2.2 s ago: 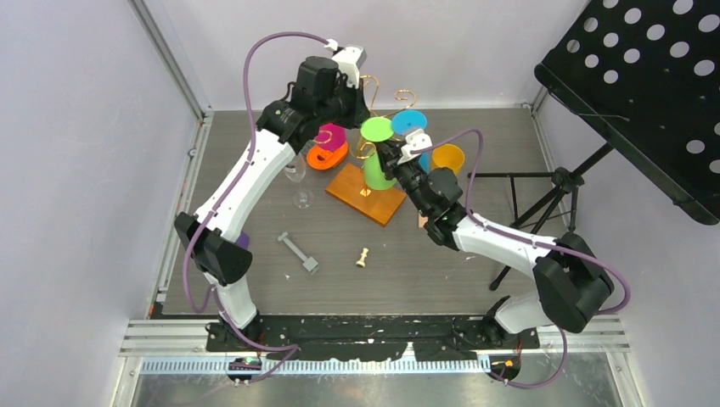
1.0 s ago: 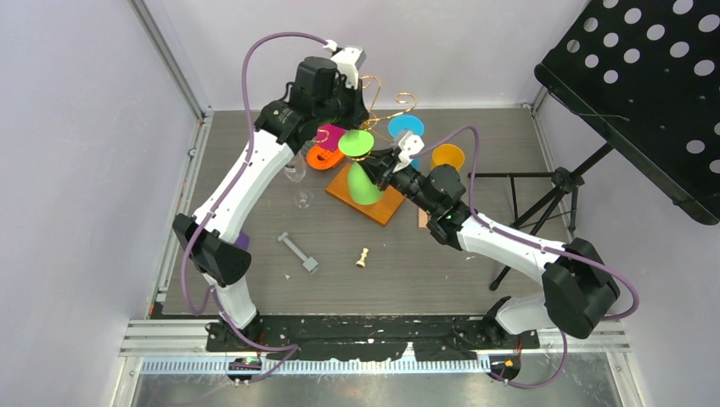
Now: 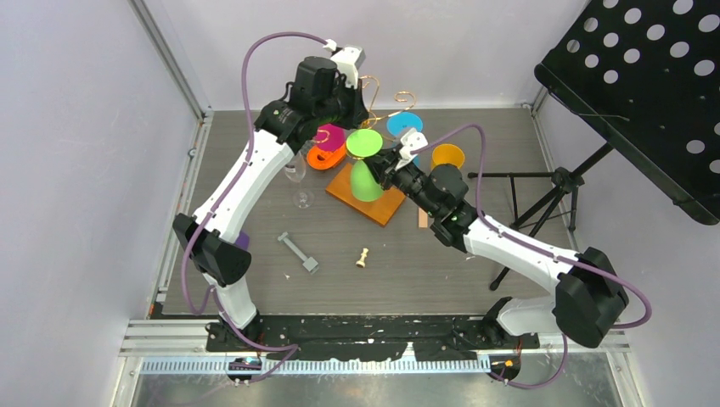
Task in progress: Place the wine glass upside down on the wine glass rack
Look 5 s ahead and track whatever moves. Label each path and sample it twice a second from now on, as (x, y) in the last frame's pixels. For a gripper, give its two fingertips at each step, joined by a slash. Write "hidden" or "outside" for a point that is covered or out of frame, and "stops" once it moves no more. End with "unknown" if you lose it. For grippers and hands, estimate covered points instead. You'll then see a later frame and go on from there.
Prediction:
robot's left gripper: (365, 114)/(367, 114) (365, 115)/(366, 115) (365, 115)/(366, 115) (360, 117)/(368, 119) (347, 98)/(367, 103) (265, 121)/(297, 120) (267, 158)/(300, 155) (268, 158)/(294, 154) (276, 155)/(291, 152) (282, 154)/(289, 153) (282, 154)/(285, 154)
robot's right gripper: (363, 152)/(366, 150) (354, 155)/(362, 147) (362, 166)/(377, 152) (379, 172)/(393, 159) (398, 181)/(415, 166) (420, 187)/(439, 173) (429, 192)/(449, 183) (429, 196)/(449, 187) stops

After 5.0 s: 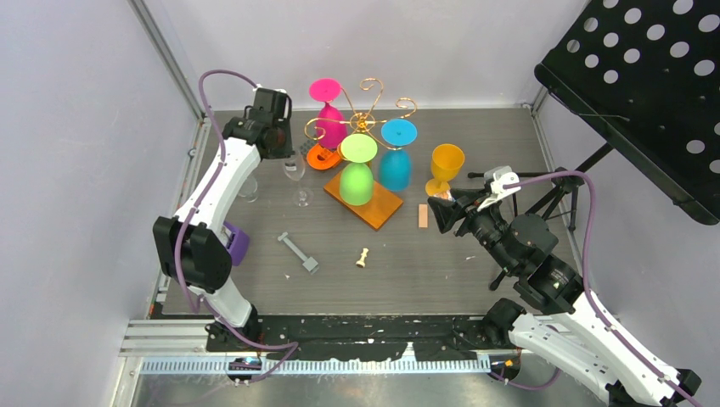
clear wine glass: (297, 175) (296, 173) (284, 163) (251, 155) (231, 153) (245, 150) (261, 151) (265, 148) (271, 143) (276, 138) (306, 139)
robot's left gripper: (282, 154)/(285, 154) (282, 155)/(283, 155) (269, 142)/(270, 142) (229, 143)/(230, 143) (175, 160)/(176, 160) (211, 151)/(212, 151) (218, 149)/(218, 149) (221, 148)/(222, 149) (216, 147)/(221, 148) (212, 145)/(223, 148) (206, 146)/(223, 151)
robot's right gripper: (429, 198)/(449, 189) (429, 198)/(449, 189) (430, 197)/(450, 188) (431, 169)/(453, 159) (379, 117)/(397, 104) (328, 122)/(344, 113) (317, 132)/(331, 125) (319, 131)/(323, 129) (321, 128)/(322, 127) (345, 120)/(346, 120) (377, 119)/(378, 119)

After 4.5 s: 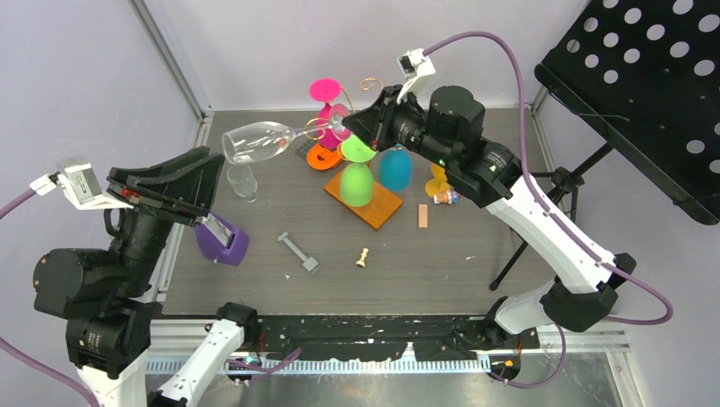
clear wine glass: (277, 137) (309, 139) (324, 165) (335, 197) (336, 209) (335, 214) (333, 215) (329, 214) (304, 207) (309, 189) (308, 186)
robot's left gripper: (211, 145)/(223, 148) (206, 146)/(224, 151) (259, 135)/(279, 156) (311, 153)/(325, 178) (340, 161)/(354, 184) (350, 182)/(358, 197) (358, 193)/(358, 194) (343, 198)/(344, 199) (313, 189)/(314, 190) (315, 175)/(317, 175) (313, 173)/(314, 174)
robot's right gripper: (346, 121)/(347, 120) (382, 117)/(383, 116) (396, 133)/(397, 131) (390, 142)/(391, 140) (379, 157)/(380, 155) (378, 157)/(379, 155) (376, 158)/(377, 156) (377, 169)/(388, 138) (385, 123)/(408, 99) (363, 99)/(388, 82) (352, 108)/(370, 101)

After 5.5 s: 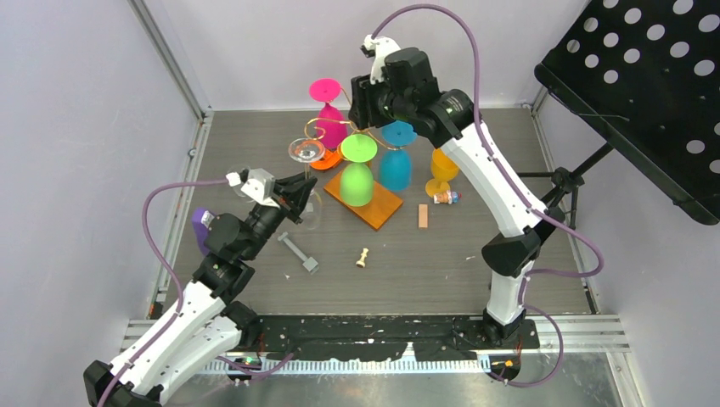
clear wine glass: (307, 188) (306, 187) (310, 184) (318, 178) (321, 163) (322, 159) (319, 154) (316, 153) (325, 158) stops
robot's left gripper: (313, 175)/(314, 175) (312, 176)/(313, 177) (315, 174)/(316, 175) (324, 166)/(325, 167) (326, 148)/(327, 149) (328, 145)/(330, 146) (319, 137)/(320, 137) (317, 139)/(318, 139) (329, 145)/(330, 146) (328, 150)/(334, 153) (319, 148)/(339, 157)

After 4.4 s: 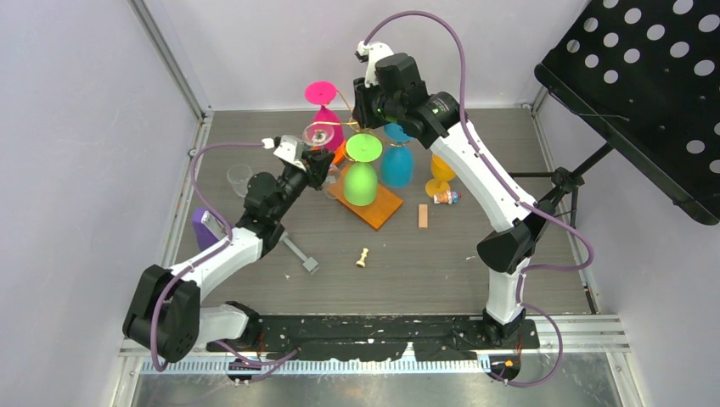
robot's left gripper: (328, 151)/(333, 153) (322, 148)/(338, 156) (295, 152)/(326, 165) (259, 159)/(296, 166) (211, 145)/(252, 138) (239, 166)/(267, 162) (245, 166)/(270, 162) (241, 169)/(266, 163) (236, 177)/(267, 167) stops
robot's right gripper: (355, 116)/(363, 113) (355, 116)/(362, 113) (354, 116)/(363, 113) (351, 117)/(368, 111) (366, 79)/(386, 72) (390, 97)/(411, 90) (441, 111)/(464, 107) (459, 135)/(479, 135) (452, 151)/(471, 152) (454, 156)/(470, 157) (455, 161)/(463, 162)

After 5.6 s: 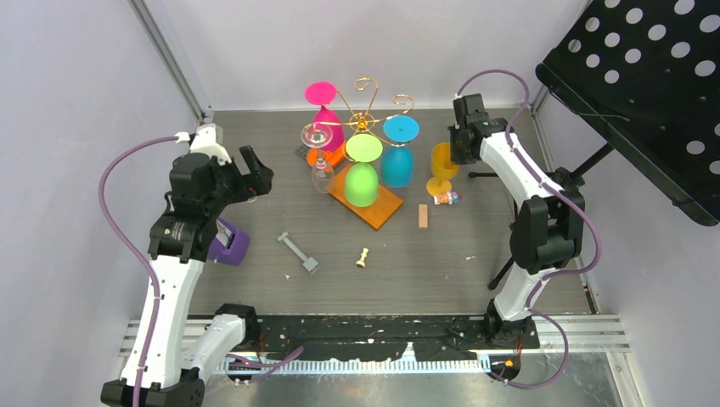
yellow wine glass: (444, 169) (443, 139) (444, 106) (416, 113) (356, 144) (355, 151) (352, 175) (360, 210) (377, 229) (382, 235) (387, 241)
robot's left gripper: (237, 178)/(270, 170) (236, 178)/(270, 170) (226, 158)/(261, 152) (260, 130)/(290, 135) (285, 138)/(309, 146) (307, 148)/(308, 148) (295, 141)/(296, 141) (321, 174)/(322, 175) (345, 186)/(346, 187) (353, 193)/(353, 194) (359, 193)/(359, 195)
robot's right gripper: (459, 163)/(460, 163) (458, 132)/(459, 132) (476, 91)/(477, 91) (434, 103)/(435, 102) (380, 130)/(381, 129) (378, 136)/(378, 135) (426, 158)/(441, 142) (403, 177)/(420, 155) (367, 217)/(379, 199) (361, 219)/(370, 205) (360, 219)/(364, 212)

